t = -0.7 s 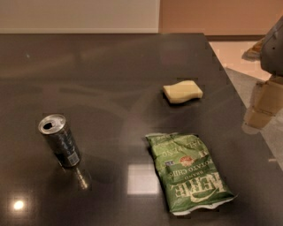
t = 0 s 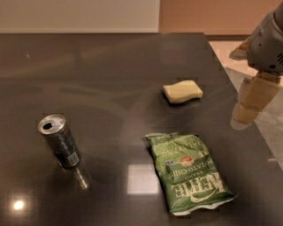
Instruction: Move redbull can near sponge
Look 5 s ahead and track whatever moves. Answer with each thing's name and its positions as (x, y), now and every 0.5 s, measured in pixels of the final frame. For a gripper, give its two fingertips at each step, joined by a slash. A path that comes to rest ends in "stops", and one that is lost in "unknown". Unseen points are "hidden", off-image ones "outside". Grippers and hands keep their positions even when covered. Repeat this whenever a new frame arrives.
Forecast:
robot gripper: (237, 126)/(231, 56) (205, 131)/(194, 61) (173, 135)/(158, 66) (141, 142)/(123, 75) (114, 152)/(96, 86) (97, 154)/(80, 89) (85, 156)/(70, 92) (77, 158)/(61, 94) (67, 161)/(53, 100) (58, 157)/(47, 109) (51, 143)/(46, 119)

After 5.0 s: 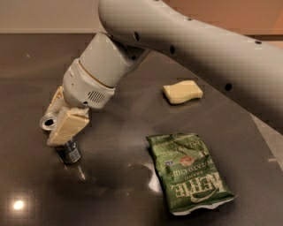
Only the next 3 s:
Red Bull can: (61, 138) (81, 118) (104, 103) (127, 89) (143, 83) (153, 80) (158, 79)
robot gripper: (51, 143)/(46, 119) (71, 120)/(69, 97) (94, 102)/(94, 80) (119, 86)/(121, 67) (136, 79)/(139, 62) (147, 76)/(150, 60) (152, 75)/(156, 59)

